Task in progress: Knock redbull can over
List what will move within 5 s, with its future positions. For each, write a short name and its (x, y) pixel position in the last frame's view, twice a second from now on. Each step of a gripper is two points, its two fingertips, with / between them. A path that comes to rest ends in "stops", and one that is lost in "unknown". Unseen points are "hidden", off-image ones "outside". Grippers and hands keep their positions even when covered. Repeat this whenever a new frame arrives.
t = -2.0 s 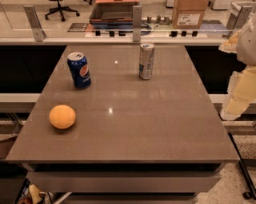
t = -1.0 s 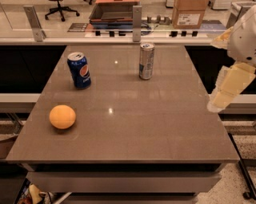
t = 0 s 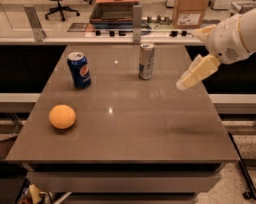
robot gripper: (180, 86)/(194, 33) (171, 82)/(189, 38) (165, 80)/(185, 41) (160, 80)/(180, 45) (154, 80)/(174, 48) (149, 79)/(168, 48) (143, 78)/(162, 49) (140, 76)/(159, 48) (137, 73)/(151, 51) (136, 67)/(144, 55) (136, 65)/(142, 57)

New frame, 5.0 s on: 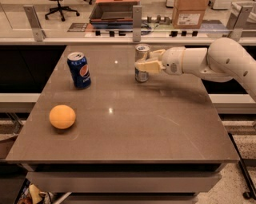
silver Red Bull can: (142, 63) (141, 63) (143, 61) (146, 60) (152, 60) (156, 61) (155, 64) (152, 70) (150, 73) stops
robot gripper: (136, 65)/(142, 57) (135, 64)/(142, 56) (137, 62)/(142, 54) (141, 63)/(146, 54) (146, 64)/(150, 55) (150, 65)/(154, 57) (148, 69)/(152, 60) (146, 77)/(151, 68) (145, 79)/(150, 70) stops

